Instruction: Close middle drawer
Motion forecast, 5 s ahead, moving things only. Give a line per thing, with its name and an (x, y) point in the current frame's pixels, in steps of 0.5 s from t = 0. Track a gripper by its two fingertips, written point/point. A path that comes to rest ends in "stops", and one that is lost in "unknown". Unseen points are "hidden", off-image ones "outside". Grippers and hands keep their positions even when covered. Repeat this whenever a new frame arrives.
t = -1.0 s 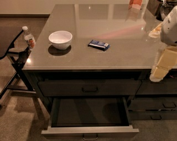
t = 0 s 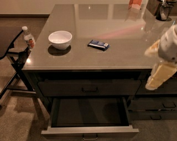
robot gripper: (145, 54)/(149, 88) (141, 85)/(141, 97) (140, 96)/(139, 101) (138, 98)/(138, 102) (134, 102)/(134, 106) (128, 108)/(128, 111) (124, 111)/(124, 113) (121, 114)/(121, 117) (115, 123)/(114, 126) (111, 131)/(110, 135) (110, 138)/(109, 140)

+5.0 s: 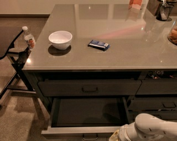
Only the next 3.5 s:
dark gray drawer with metal handle: (90, 118) (90, 118) (90, 118) (90, 118) (90, 118) (90, 112) (90, 105) (90, 104)
robot gripper: (110, 138)/(109, 140) (112, 137)/(111, 140) (112, 136)/(112, 139) (112, 136)/(112, 140) (112, 135)/(111, 140) (113, 127)/(110, 138) (111, 122)/(108, 131) (110, 115)/(109, 119)

